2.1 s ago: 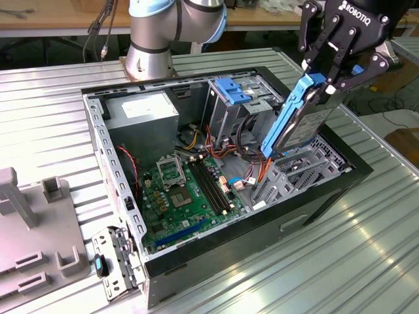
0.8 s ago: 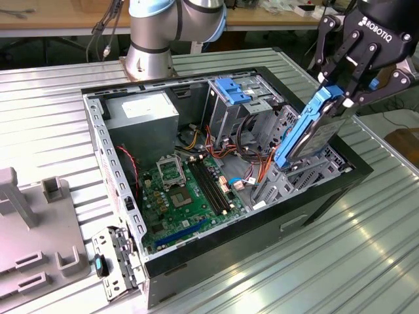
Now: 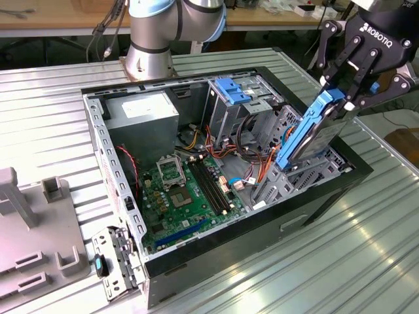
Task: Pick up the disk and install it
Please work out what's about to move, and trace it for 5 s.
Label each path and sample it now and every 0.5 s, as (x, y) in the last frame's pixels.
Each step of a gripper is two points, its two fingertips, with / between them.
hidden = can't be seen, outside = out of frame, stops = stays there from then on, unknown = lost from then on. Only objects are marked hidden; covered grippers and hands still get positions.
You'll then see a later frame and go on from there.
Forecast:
hard disk in blue caddy: (327, 126) (327, 128) (327, 129) (326, 130) (326, 130) (325, 131) (325, 133) (324, 134) (323, 136) stops
gripper: (324, 102)/(337, 115) (325, 104)/(338, 116) (325, 105)/(337, 117) (324, 106)/(337, 118) (324, 107)/(336, 120) (323, 108)/(335, 121) (322, 111)/(334, 123) (322, 113)/(334, 125) (321, 115)/(333, 127) (320, 117)/(332, 129) (319, 119)/(331, 132)

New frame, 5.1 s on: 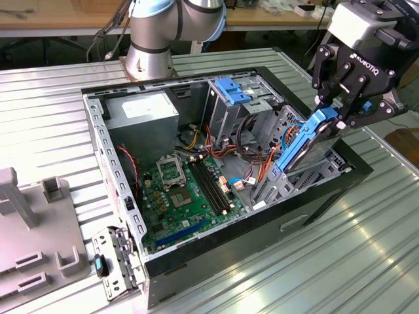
hard disk in blue caddy: (321, 138) (321, 139) (321, 140) (321, 140) (321, 140) (321, 140) (320, 141) (310, 152) (300, 163) (290, 174) (288, 176)

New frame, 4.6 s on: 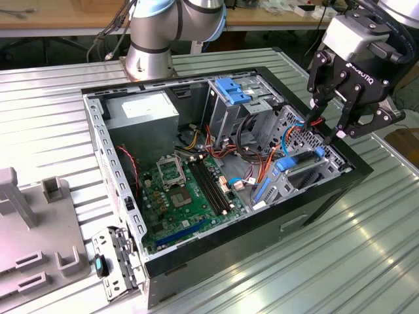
gripper: (315, 124)/(329, 139) (314, 122)/(331, 140) (319, 125)/(330, 137) (329, 131)/(330, 132) (332, 131)/(332, 131) (332, 131)/(332, 132) (332, 130)/(332, 131) (333, 128)/(334, 128) stops

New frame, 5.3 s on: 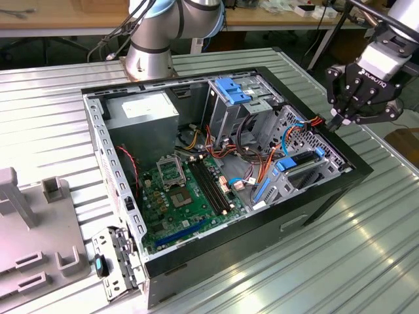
gripper: (335, 126)/(335, 127) (335, 126)/(335, 126) (336, 125)/(336, 125) (333, 117)/(333, 117) (329, 113)/(329, 113) (326, 115)/(327, 115) (325, 116)/(325, 116) (323, 117)/(324, 117) (320, 112)/(320, 112) stops

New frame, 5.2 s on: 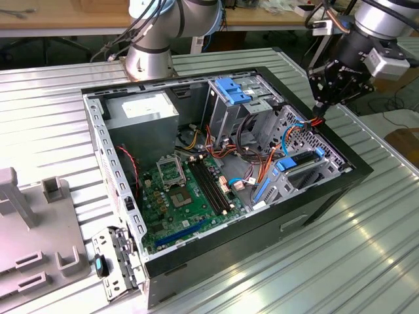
gripper: (319, 113)/(319, 113) (320, 111)/(321, 111) (321, 111)/(321, 111) (321, 111)/(321, 111) (321, 112)/(325, 112) (322, 114)/(328, 113) (320, 114)/(326, 113) (320, 115)/(326, 114) (320, 116)/(326, 115) (322, 116)/(324, 115) (325, 112)/(327, 112)

